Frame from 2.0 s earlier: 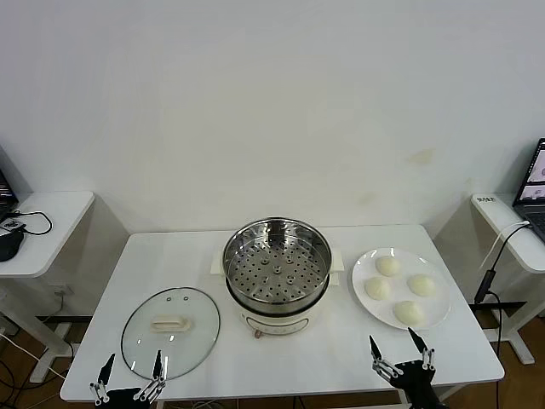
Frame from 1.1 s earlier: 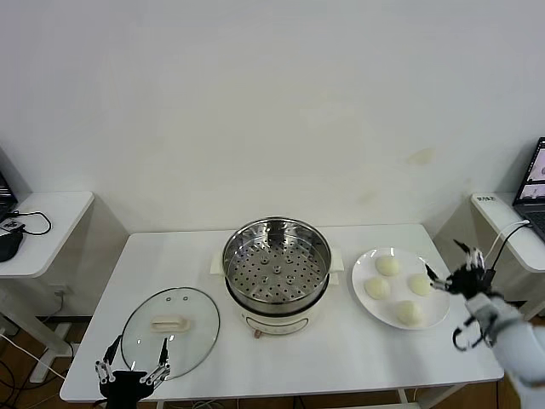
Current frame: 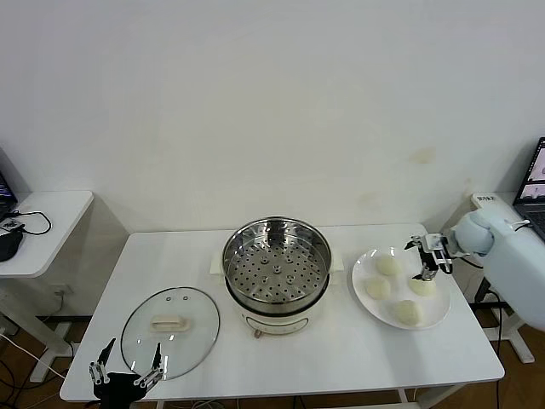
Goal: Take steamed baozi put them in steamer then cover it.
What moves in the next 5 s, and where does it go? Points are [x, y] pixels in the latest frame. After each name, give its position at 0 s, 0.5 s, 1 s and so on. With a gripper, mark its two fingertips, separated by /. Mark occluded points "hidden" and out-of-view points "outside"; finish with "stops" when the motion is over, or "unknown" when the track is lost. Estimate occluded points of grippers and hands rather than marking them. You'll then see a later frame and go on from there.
white baozi: [388, 265] [388, 265] [387, 265] [387, 265] [390, 259] [394, 229] [353, 201] [301, 204] [278, 229] [272, 243] [271, 244]
robot's left gripper: [118, 340]/[161, 344] [110, 340]/[154, 344] [109, 339]/[153, 343] [108, 338]/[152, 342] [111, 338]/[155, 342] [115, 335]/[159, 340] [115, 330]/[159, 336] [105, 326]/[150, 331] [98, 324]/[144, 327] [99, 323]/[145, 326] [101, 320]/[147, 324]
robot's right gripper: [407, 250]/[412, 278] [395, 249]/[401, 275] [389, 253]/[395, 278] [388, 258]/[392, 277] [393, 251]/[396, 268] [396, 221]/[399, 240] [353, 178]/[357, 201] [295, 197]/[306, 218] [269, 225]/[286, 239] [264, 237]/[283, 247] [264, 223]/[289, 242]

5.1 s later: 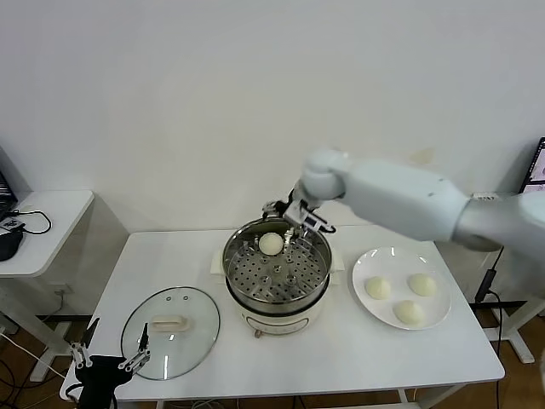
white baozi: [377, 288] [377, 288] [377, 288] [377, 288] [377, 287] [378, 282] [385, 268] [368, 219] [309, 219] [264, 246] [246, 261]
robot's left gripper: [102, 319]/[148, 324] [113, 312]/[158, 319] [114, 313]/[159, 320] [105, 314]/[150, 321] [100, 316]/[146, 322] [99, 316]/[145, 322] [101, 314]/[147, 320] [105, 311]/[150, 318] [98, 309]/[144, 315] [91, 308]/[138, 312] [91, 308]/[138, 313]
robot's right gripper: [268, 217]/[292, 237] [338, 203]/[354, 234] [386, 245]/[395, 277] [393, 264]/[399, 293] [380, 270]/[385, 298] [379, 279]/[382, 296] [387, 261]/[389, 278] [371, 201]/[373, 222] [308, 208]/[310, 230] [266, 237]/[268, 258] [250, 252]/[252, 271]

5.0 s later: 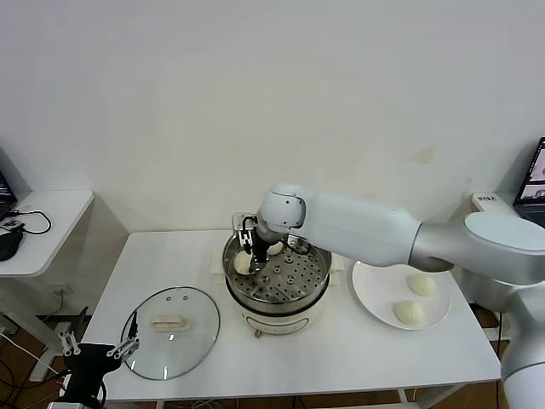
white baozi: [409, 313] [409, 313] [409, 313] [409, 313] [409, 313] [409, 313] [411, 309] [405, 299] [370, 259] [334, 219] [289, 244]
robot's left gripper: [91, 308]/[138, 313] [92, 307]/[139, 312] [102, 309]/[147, 315] [110, 312]/[155, 319] [106, 316]/[150, 323] [103, 318]/[148, 324] [102, 317]/[146, 323] [101, 316]/[146, 322] [103, 313]/[148, 319] [96, 311]/[142, 317] [85, 311]/[132, 315]
robot's right gripper: [249, 252]/[251, 272] [254, 242]/[259, 272] [320, 221]/[330, 253] [397, 252]/[407, 284] [421, 283]/[429, 313] [413, 295]/[421, 325] [407, 301]/[413, 325] [413, 292]/[418, 313] [408, 239]/[411, 261] [339, 198]/[344, 221] [279, 237]/[291, 258]

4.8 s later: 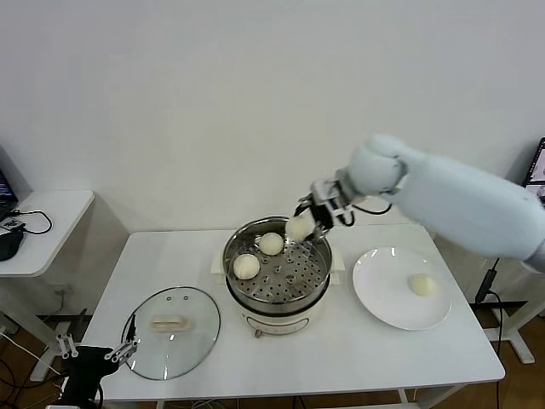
white baozi: [299, 228] [273, 268] [274, 286] stops
white baozi: [422, 285] [422, 285] [422, 285] [422, 285] [422, 285] [422, 285] [422, 285] [422, 285] [422, 285] [423, 281] [430, 246]
robot's left gripper: [89, 310]/[136, 315] [81, 311]/[129, 315] [80, 311]/[128, 315] [80, 311]/[128, 315] [87, 306]/[134, 311] [101, 302]/[146, 309] [101, 306]/[146, 313] [97, 309]/[143, 315] [97, 309]/[142, 315] [97, 308]/[142, 314] [103, 304]/[148, 310]
robot's right gripper: [295, 218]/[304, 241] [266, 261]/[283, 279] [265, 281]/[286, 294] [268, 266]/[298, 284] [308, 223]/[327, 252] [399, 240]/[406, 272] [445, 259]/[448, 289] [428, 269]/[431, 296] [426, 274]/[427, 299] [426, 273]/[427, 293] [431, 235]/[431, 257]

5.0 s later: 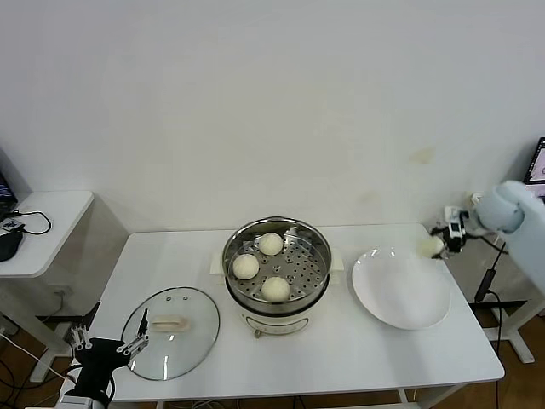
white baozi: [430, 246] [370, 208] [311, 234] [298, 256] [302, 264] stops
robot's left gripper: [103, 304]/[148, 310] [104, 301]/[149, 308] [97, 300]/[143, 306] [95, 300]/[141, 306] [94, 300]/[140, 306] [95, 300]/[141, 305] [99, 296]/[145, 301] [99, 293]/[143, 300] [111, 305]/[138, 324] [153, 320]/[161, 342] [166, 313]/[170, 334]
robot's right gripper: [431, 235]/[431, 257] [371, 198]/[371, 222] [310, 225]/[312, 250] [304, 247]/[306, 270] [307, 250]/[309, 276] [307, 231]/[308, 263] [325, 201]/[311, 233] [386, 195]/[352, 213] [477, 255]/[435, 257] [521, 285]/[475, 281] [536, 303]/[488, 296]

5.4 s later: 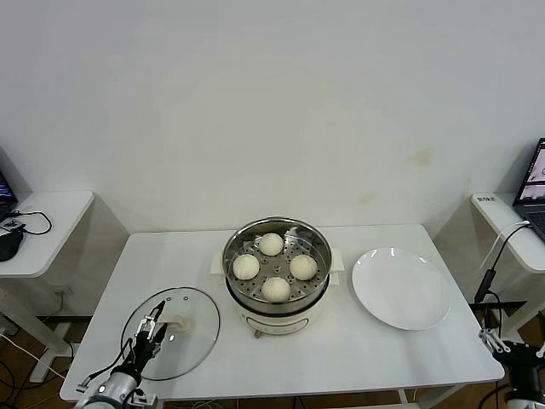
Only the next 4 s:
glass lid with cream handle: [170, 333] [170, 333] [168, 332] [167, 322] [175, 297] [183, 273] [212, 258] [251, 254] [272, 258]
robot's left gripper: [166, 304]/[169, 326] [165, 292]/[169, 313] [168, 296]/[171, 309] [163, 300]/[163, 302] [136, 271]/[137, 273] [152, 235]/[154, 237] [209, 224]/[210, 226] [250, 216]/[251, 218] [275, 223]/[275, 225]
robot's right gripper: [539, 312]/[491, 305] [537, 316]/[488, 309] [534, 316]/[486, 309] [524, 312]/[477, 307] [513, 310]/[467, 306] [492, 313]/[448, 309] [457, 310]/[416, 308] [440, 308]/[401, 309] [434, 310]/[396, 311]

